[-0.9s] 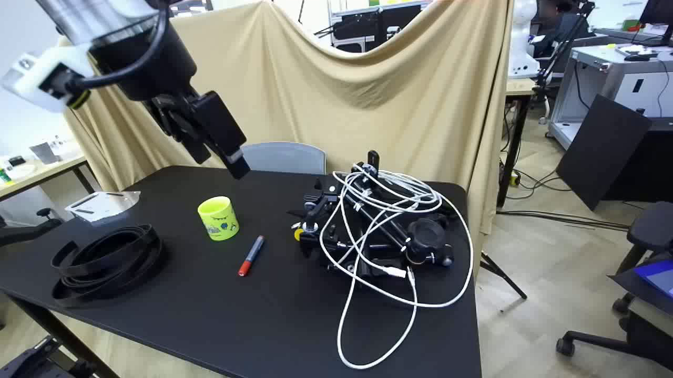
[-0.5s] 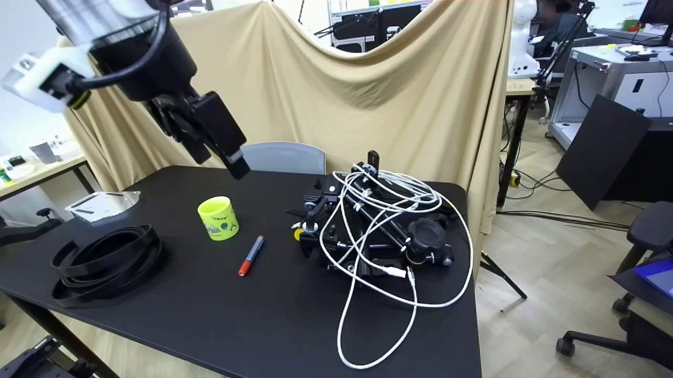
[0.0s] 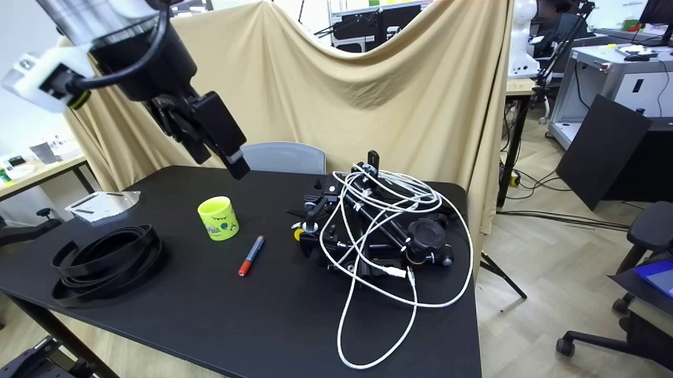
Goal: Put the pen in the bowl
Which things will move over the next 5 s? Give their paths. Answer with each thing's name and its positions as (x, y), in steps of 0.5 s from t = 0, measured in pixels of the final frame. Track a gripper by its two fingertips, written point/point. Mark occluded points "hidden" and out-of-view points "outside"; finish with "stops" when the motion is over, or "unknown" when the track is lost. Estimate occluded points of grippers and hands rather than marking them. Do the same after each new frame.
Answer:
robot gripper: (203, 161)/(241, 175) (200, 171)/(242, 182) (192, 189)/(233, 195) (192, 214)/(233, 216) (195, 225)/(235, 227) (205, 239)/(245, 241) (216, 253)/(256, 253) (225, 258)/(261, 258) (236, 260)/(264, 261) (246, 260)/(259, 261) (247, 253)/(256, 254)

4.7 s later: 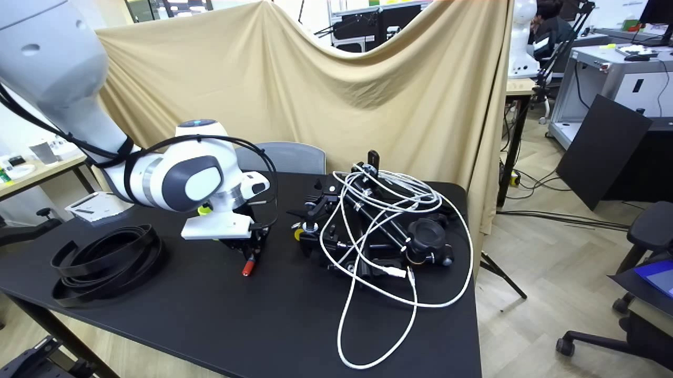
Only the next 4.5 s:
gray pen with red cap: (254, 255) (252, 245) (247, 234) (223, 214) (214, 208) (207, 211) (201, 201) (196, 197) (202, 205) (212, 215)
robot gripper: (249, 260)/(258, 260) (246, 250)/(255, 250) (241, 237)/(249, 238) (218, 215)/(227, 216) (210, 208)/(218, 209) (202, 209)/(211, 211) (197, 199)/(206, 202) (192, 196)/(201, 199) (193, 198)/(205, 201) (194, 201)/(210, 204)

